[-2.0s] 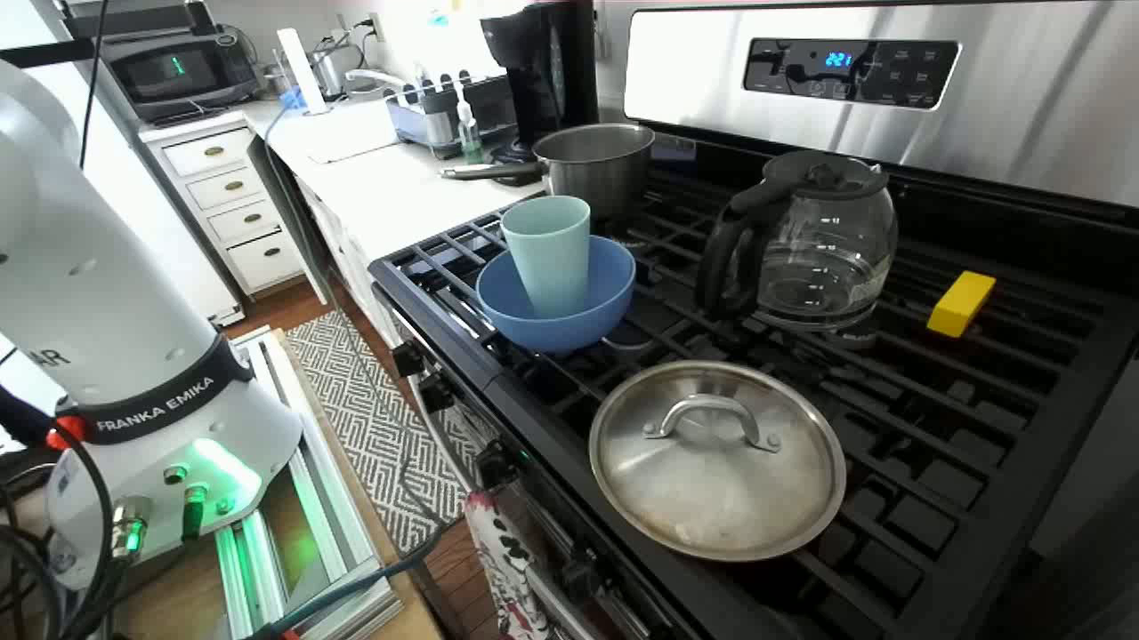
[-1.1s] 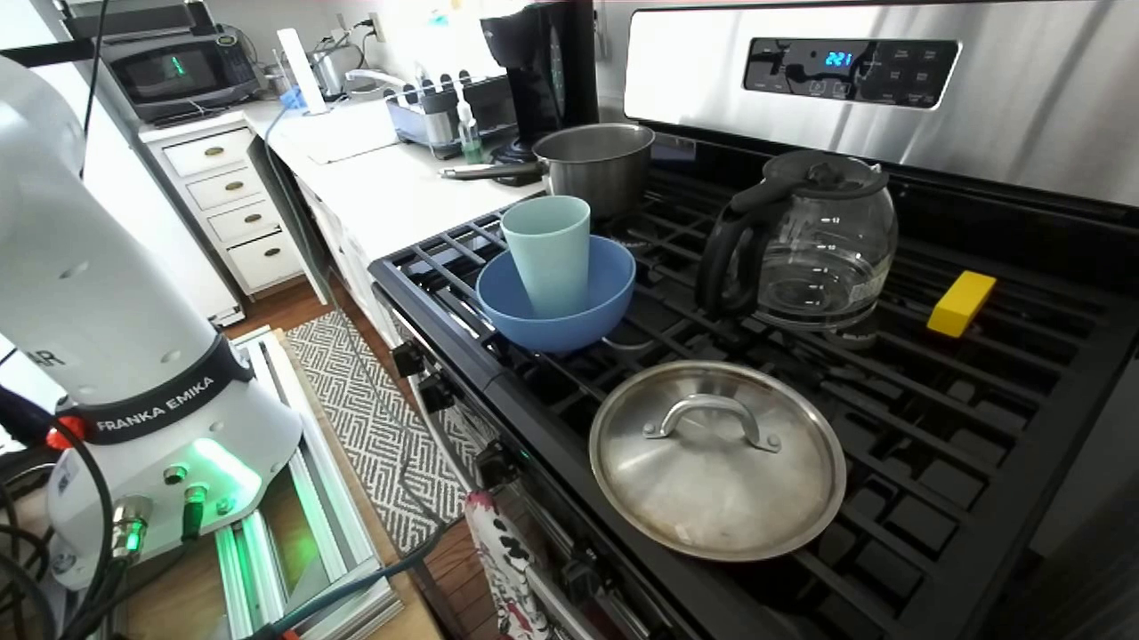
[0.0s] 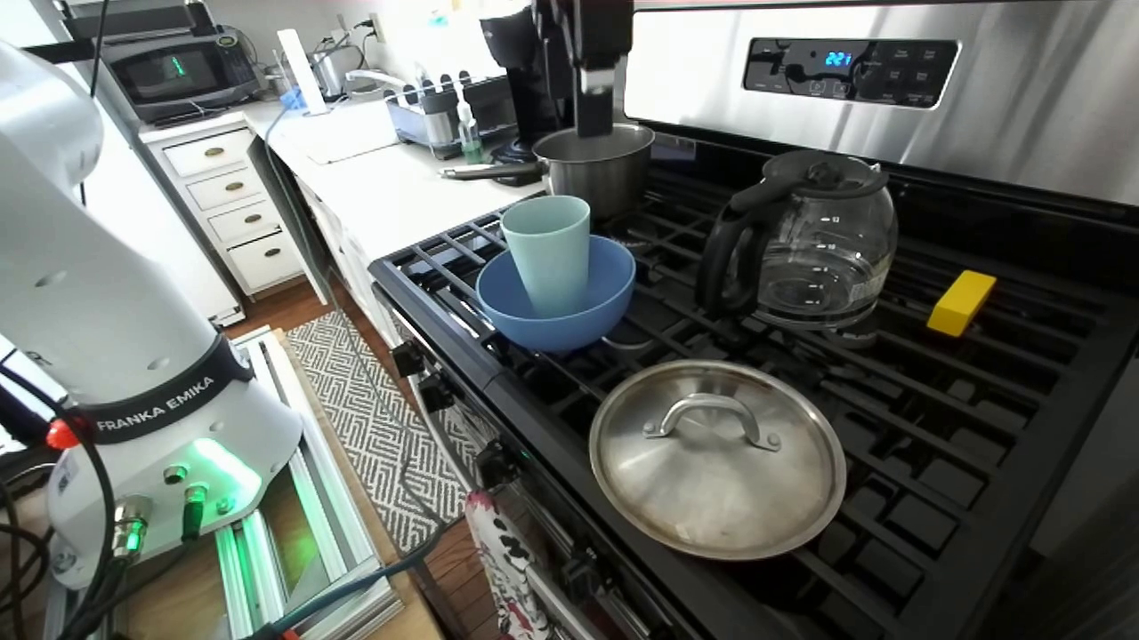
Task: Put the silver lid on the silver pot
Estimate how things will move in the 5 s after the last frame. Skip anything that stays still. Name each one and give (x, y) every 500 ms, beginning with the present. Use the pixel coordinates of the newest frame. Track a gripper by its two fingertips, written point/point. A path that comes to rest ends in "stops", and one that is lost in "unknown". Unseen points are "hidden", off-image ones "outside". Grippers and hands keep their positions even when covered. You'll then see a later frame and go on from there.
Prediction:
silver lid: (715, 459) (715, 459) (715, 459) (715, 459) (715, 459) (719, 460) (715, 450) (711, 397) (659, 233) (575, 148) (587, 120)
gripper: (595, 130)/(567, 99) (658, 347)/(640, 279) (670, 374)/(651, 302) (693, 427)/(676, 344) (694, 454)/(683, 391) (728, 428)/(723, 411) (724, 418)/(720, 404) (723, 361)/(717, 347) (662, 157)/(653, 153) (583, 92)/(574, 91) (592, 87)/(582, 86)

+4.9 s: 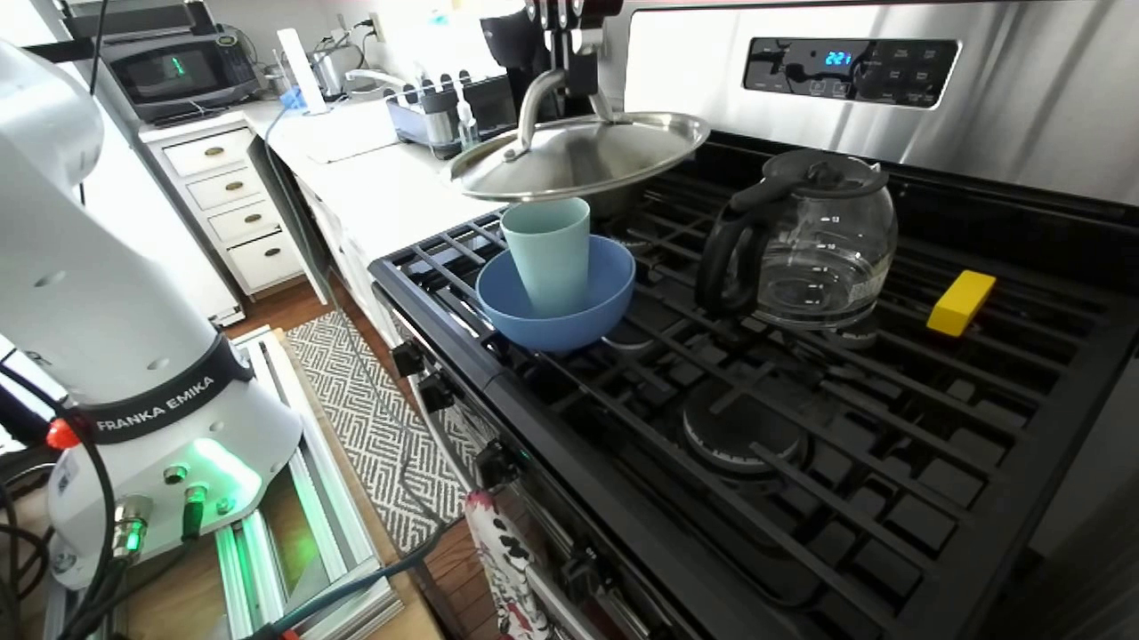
silver lid: (578, 151) (610, 33) (598, 15) (584, 10) (593, 82) (590, 82) (592, 108) (591, 131) (593, 136) stops
gripper: (583, 96)/(574, 95) outside outside outside (598, 49)/(588, 52) (594, 48)/(585, 51) (596, 80)/(586, 82) (595, 103)/(587, 105) (595, 106)/(587, 108) (604, 105)/(582, 109) (621, 66)/(570, 79)

